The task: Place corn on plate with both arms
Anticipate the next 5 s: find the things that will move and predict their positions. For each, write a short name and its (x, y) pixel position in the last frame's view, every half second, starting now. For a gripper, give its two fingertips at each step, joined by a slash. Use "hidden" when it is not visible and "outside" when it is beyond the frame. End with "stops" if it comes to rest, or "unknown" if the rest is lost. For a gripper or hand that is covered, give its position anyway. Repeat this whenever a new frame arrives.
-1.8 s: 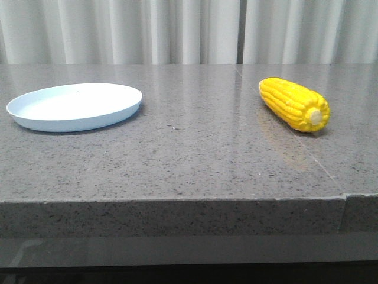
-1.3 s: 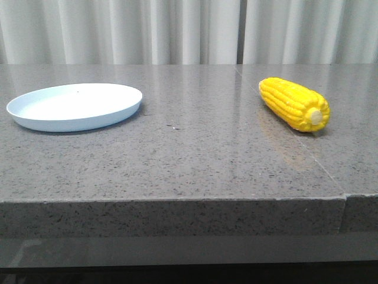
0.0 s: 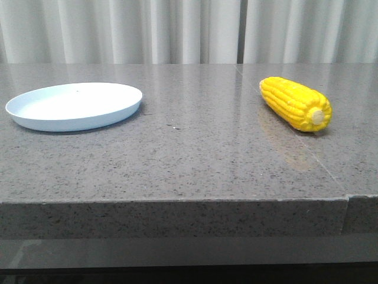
light blue plate: (74, 107) (74, 107) (74, 107) (74, 107) (75, 107) (75, 107) (91, 96) (118, 79) (159, 107) (159, 114) (159, 114)
robot's left gripper: outside outside outside outside outside outside/(39, 104) (15, 106)/(30, 106) (51, 58)/(52, 58) (104, 84)/(106, 84) (68, 43)/(101, 42) (19, 16)/(24, 16)

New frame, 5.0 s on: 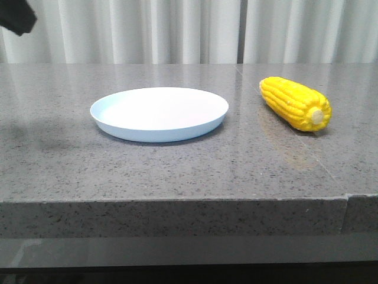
yellow corn cob: (295, 104) (295, 104) (295, 104) (295, 104) (295, 104) (276, 86) (244, 57) (211, 27) (195, 43) (184, 69) (172, 96)
robot's left gripper: (19, 16)/(24, 16) outside outside outside stops
robot's right gripper: outside outside outside outside (305, 30)/(351, 41) (276, 89)/(316, 96) (283, 88)/(307, 92) outside/(244, 11) (155, 75)/(180, 86) (149, 71)/(187, 88) outside

